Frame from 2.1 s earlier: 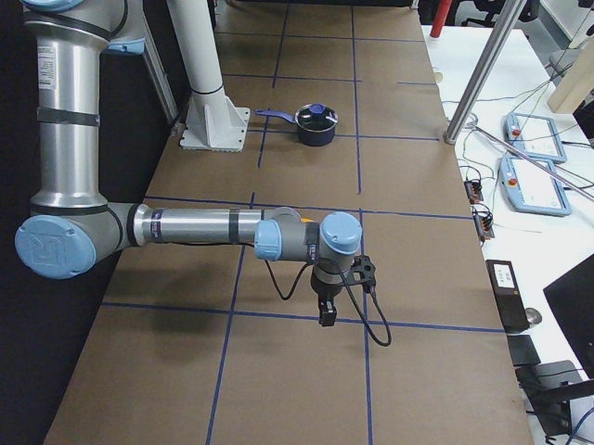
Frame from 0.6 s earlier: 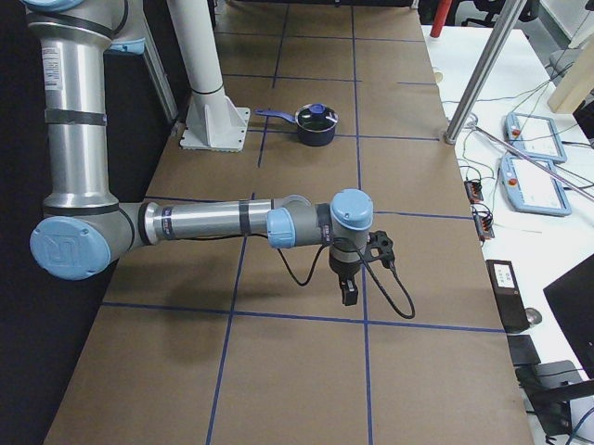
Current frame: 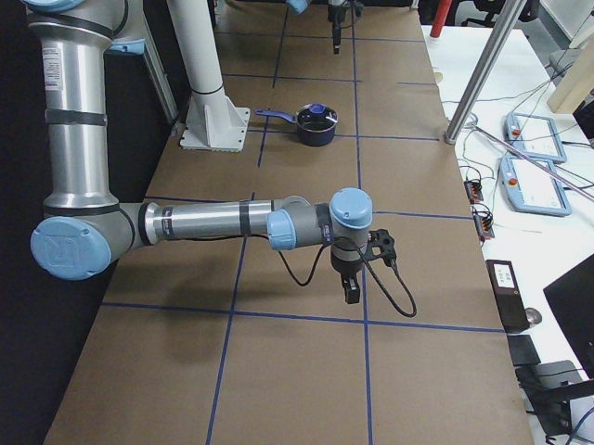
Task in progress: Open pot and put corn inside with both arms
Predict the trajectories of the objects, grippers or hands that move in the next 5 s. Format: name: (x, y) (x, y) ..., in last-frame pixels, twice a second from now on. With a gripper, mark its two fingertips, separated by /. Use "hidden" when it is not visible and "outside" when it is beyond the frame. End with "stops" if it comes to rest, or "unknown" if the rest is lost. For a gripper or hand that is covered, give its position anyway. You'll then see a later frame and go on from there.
glass lid with blue knob: (316, 116) (316, 116) (316, 116) (316, 116) (316, 115) (316, 107) (316, 99) (320, 88) (326, 76) (322, 87) (317, 99)
left gripper: (336, 54)/(336, 49) (333, 73)/(332, 69) (329, 93)/(328, 89) (326, 109)/(324, 105) (321, 111)/(319, 107) (319, 103)/(318, 99) (318, 96)/(317, 92) (320, 85)/(320, 81) (325, 74)/(325, 69) (322, 85)/(322, 80) (318, 96)/(318, 91)

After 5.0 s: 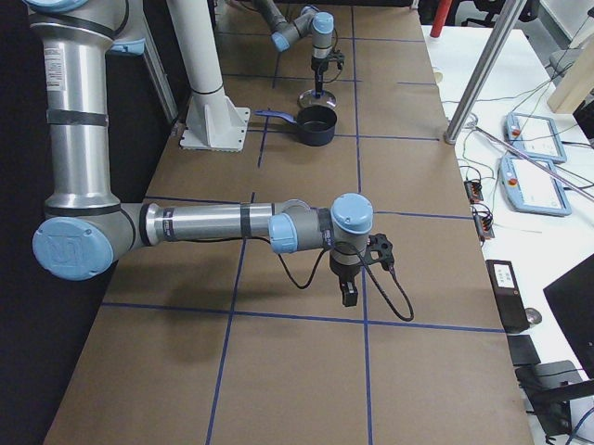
yellow corn cob: hidden hidden hidden (298, 224) (298, 224) (298, 224) (300, 218) (308, 180) (317, 142) (324, 110) (320, 116)
left gripper: (318, 96)/(318, 92) (324, 70)/(325, 66) (329, 53)/(329, 48) outside outside outside outside outside outside outside outside
right gripper: (351, 307)/(349, 299) (351, 301)/(349, 293) (346, 287)/(344, 278) (330, 254)/(329, 246) (317, 241)/(317, 232) (306, 237)/(306, 228) (299, 227)/(299, 218) (308, 187)/(308, 179) (318, 148)/(318, 141) (328, 115)/(327, 108) (335, 122)/(334, 115)

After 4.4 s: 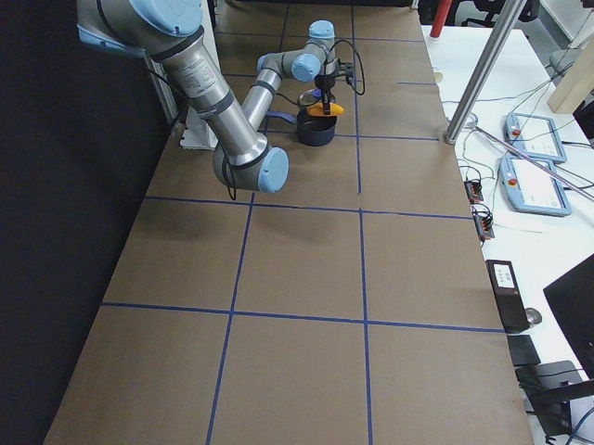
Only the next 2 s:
yellow corn cob: (325, 109) (321, 115) (317, 121) (314, 126) (314, 126)
right gripper: (327, 114)/(326, 108) (334, 121)/(333, 114) (341, 127)/(340, 120) (350, 154)/(348, 147) (366, 246)/(360, 241)

